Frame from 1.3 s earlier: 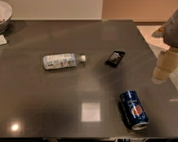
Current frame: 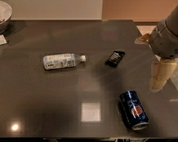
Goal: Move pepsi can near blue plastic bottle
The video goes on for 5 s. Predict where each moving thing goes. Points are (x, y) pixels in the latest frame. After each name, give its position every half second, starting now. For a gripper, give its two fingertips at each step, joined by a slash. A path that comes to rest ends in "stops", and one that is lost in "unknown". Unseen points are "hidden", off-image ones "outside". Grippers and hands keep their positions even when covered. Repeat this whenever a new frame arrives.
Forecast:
blue Pepsi can: (134, 110) (134, 110) (134, 110) (134, 110) (134, 110) (134, 110) (134, 110) (134, 110) (134, 110) (132, 108) (131, 107)
robot gripper: (135, 42)/(153, 91) (125, 51)/(157, 98) (115, 60)/(159, 101) (107, 70)/(161, 103) (103, 77)/(160, 103) (101, 82)/(159, 103) (99, 93)/(157, 108) (96, 105)/(155, 114) (99, 115)/(159, 120) (106, 116)/(153, 120) (113, 117)/(148, 120)

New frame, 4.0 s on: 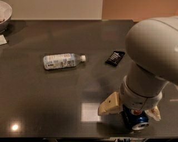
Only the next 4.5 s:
blue Pepsi can: (134, 110) (132, 108) (131, 107) (126, 101) (115, 89) (106, 80) (98, 74) (94, 72) (91, 71) (88, 70)
robot gripper: (99, 115)/(159, 120) (106, 116)/(153, 120) (113, 117)/(148, 120) (114, 115)/(140, 115) (104, 103)/(127, 101) (95, 93)/(117, 89) (88, 87)/(108, 83) (85, 85)/(103, 80) (82, 83)/(100, 79) (79, 82)/(97, 78)

